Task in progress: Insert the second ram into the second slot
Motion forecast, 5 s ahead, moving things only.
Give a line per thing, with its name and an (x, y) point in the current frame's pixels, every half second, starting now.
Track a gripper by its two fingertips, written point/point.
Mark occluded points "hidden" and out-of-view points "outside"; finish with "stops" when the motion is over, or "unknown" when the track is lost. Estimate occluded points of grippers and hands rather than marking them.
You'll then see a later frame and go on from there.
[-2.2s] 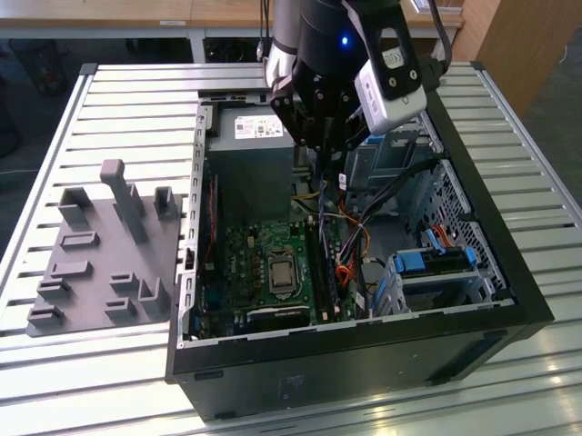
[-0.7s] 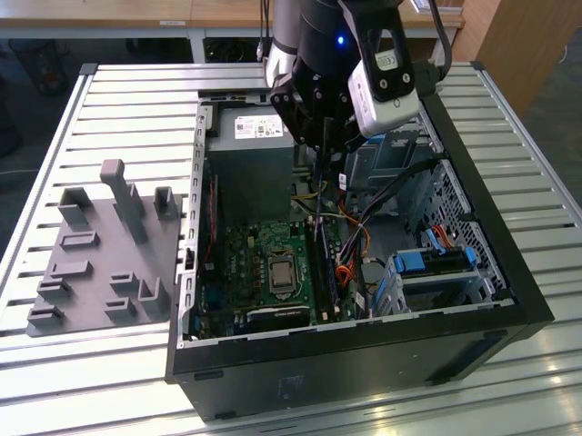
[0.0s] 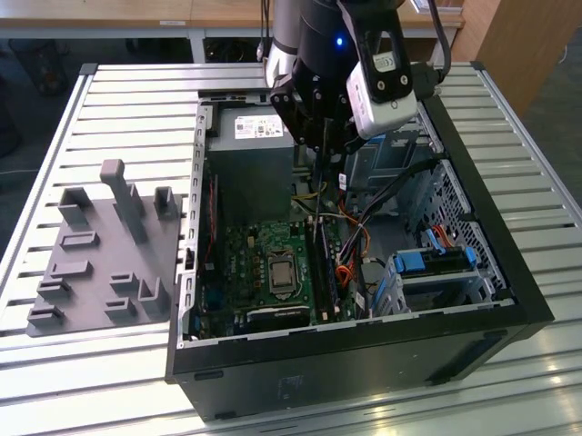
blue RAM stick: (321, 191) (320, 193) (320, 195) (321, 196) (321, 197) (321, 198) (321, 199) stops
black robot gripper: (318, 184)/(325, 185) (318, 187)/(324, 188) (317, 189)/(324, 189) (317, 190)/(324, 190) (317, 191)/(324, 191) (317, 192)/(324, 192) (317, 192)/(324, 192) stops

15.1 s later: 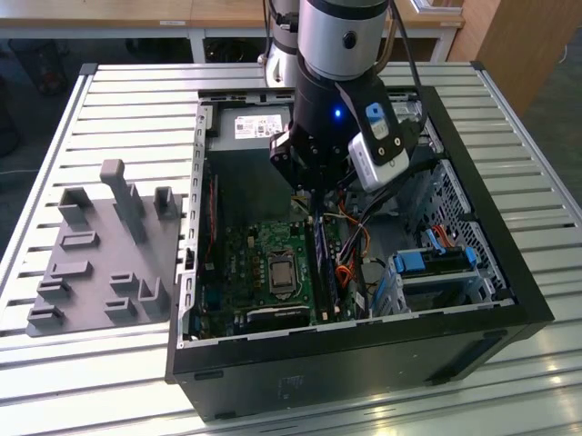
blue RAM stick: (318, 223) (318, 223) (318, 224) (318, 226) (317, 226) (317, 227) (317, 229) (317, 231) stops
black robot gripper: (315, 216)/(321, 216) (315, 217)/(321, 217) (315, 218)/(321, 218) (314, 219)/(321, 219) (314, 220)/(320, 220) (314, 221)/(320, 221) (314, 223)/(320, 223) (314, 224)/(320, 224) stops

